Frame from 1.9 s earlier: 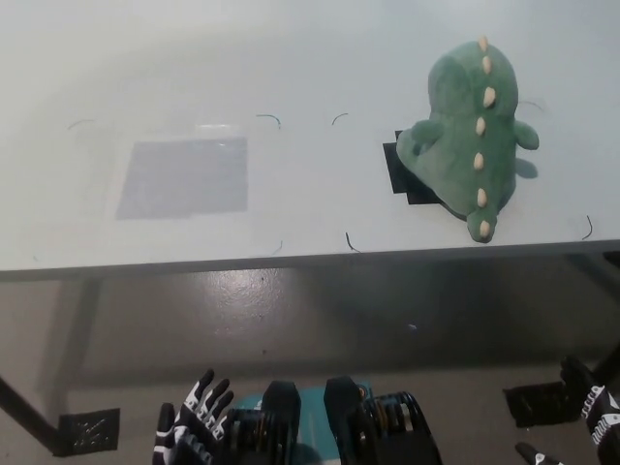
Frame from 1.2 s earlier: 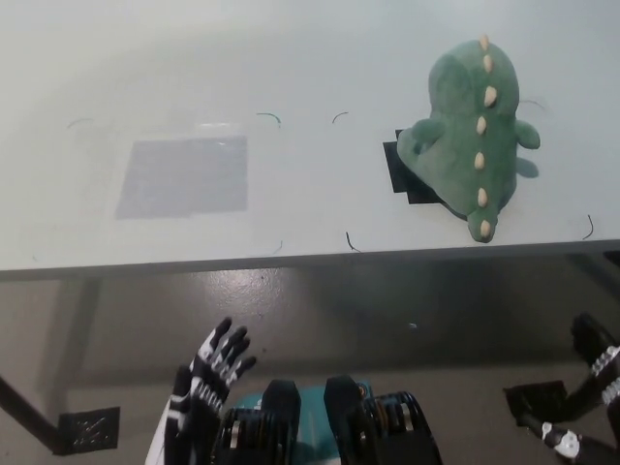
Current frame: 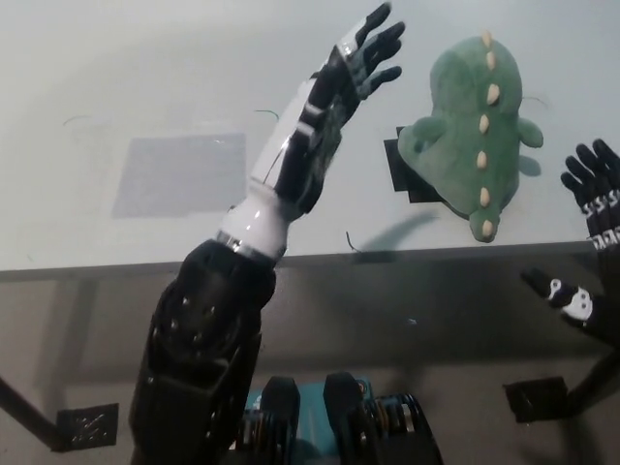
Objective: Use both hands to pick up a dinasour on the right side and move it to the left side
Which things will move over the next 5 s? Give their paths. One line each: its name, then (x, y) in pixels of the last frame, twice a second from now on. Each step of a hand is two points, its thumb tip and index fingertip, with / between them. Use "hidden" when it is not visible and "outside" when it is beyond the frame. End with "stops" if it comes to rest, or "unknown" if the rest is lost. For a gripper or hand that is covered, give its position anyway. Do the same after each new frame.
left robot hand: (337, 52)/(388, 5) (374, 12)/(412, 0) (396, 0)/(423, 0) (401, 5)/(420, 10) (393, 18)/(408, 32) (391, 29)/(401, 52) (381, 78)/(384, 107) (378, 93)/(379, 122) (390, 95)/(391, 123) (416, 93)/(415, 122) (430, 92)/(429, 122)
right robot hand: (524, 275)/(599, 141) (524, 162)/(594, 43) (525, 126)/(601, 21) (524, 118)/(601, 19) (514, 113)/(583, 31) (504, 105)/(565, 37) (489, 131)/(543, 68) (484, 139)/(536, 83) (468, 142)/(526, 86) (458, 134)/(519, 75) (449, 131)/(512, 68)

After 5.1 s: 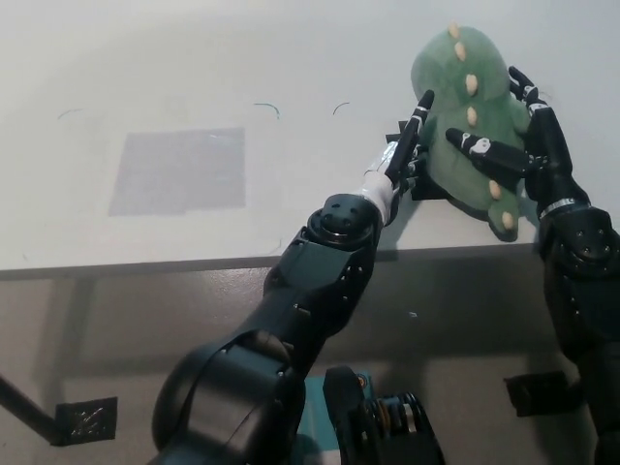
green plush dinosaur: (469, 131) (454, 137) (387, 143) (297, 147) (226, 167) (168, 189) (166, 181) (174, 172) (183, 167) (192, 162) (197, 162)
left robot hand: (429, 92)/(428, 122) (412, 97)/(413, 125) (340, 107)/(345, 129) (240, 111)/(253, 131) (164, 146)/(183, 152) (97, 179)/(120, 174) (93, 167)/(118, 166) (98, 151)/(126, 154) (100, 147)/(130, 150) (93, 149)/(123, 158) (77, 166)/(116, 161)
right robot hand: (448, 133)/(511, 68) (431, 143)/(498, 91) (360, 166)/(427, 109) (273, 181)/(338, 115) (208, 211)/(270, 137) (153, 231)/(210, 156) (153, 226)/(206, 149) (163, 218)/(213, 142) (172, 206)/(221, 136) (203, 198)/(241, 122) (254, 193)/(289, 112)

